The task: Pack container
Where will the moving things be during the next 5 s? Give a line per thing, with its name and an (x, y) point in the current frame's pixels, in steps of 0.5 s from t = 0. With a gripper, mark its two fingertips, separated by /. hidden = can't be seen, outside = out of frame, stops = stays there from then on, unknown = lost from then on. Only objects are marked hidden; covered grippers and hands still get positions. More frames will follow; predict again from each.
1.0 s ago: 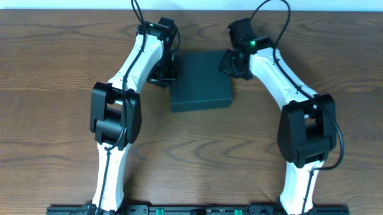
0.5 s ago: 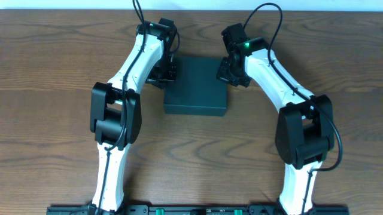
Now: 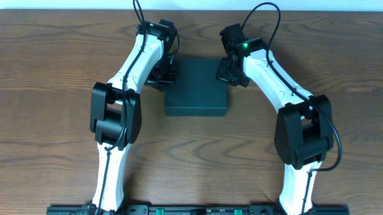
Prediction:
left gripper: (164, 89)/(166, 85) (164, 88)/(166, 85) (154, 80)/(156, 77) (110, 62)/(117, 61) (90, 85)/(102, 84) outside outside (111, 124)/(147, 124) (110, 115)/(144, 111) (109, 120)/(142, 115) (108, 124)/(140, 120)
right gripper: (227, 81)/(231, 84) (228, 81)/(232, 83) (236, 76)/(240, 78) (270, 67)/(277, 69) (296, 84)/(308, 85) outside outside (253, 120)/(288, 111) (257, 108)/(291, 105) (257, 114)/(289, 113) (257, 120)/(288, 121)

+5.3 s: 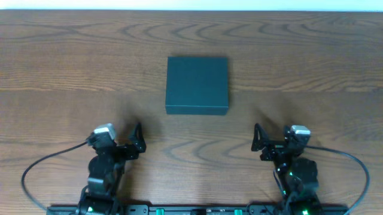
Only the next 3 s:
left gripper: (108, 127)/(139, 122) (102, 125)/(132, 120) (97, 124)/(125, 117) (94, 123)/(121, 116) stops
right gripper: (257, 124)/(287, 126) (265, 121)/(295, 125) (273, 119)/(303, 124) (277, 118)/(308, 122) (275, 119)/(308, 121) (273, 120)/(309, 119) (271, 121)/(309, 118)

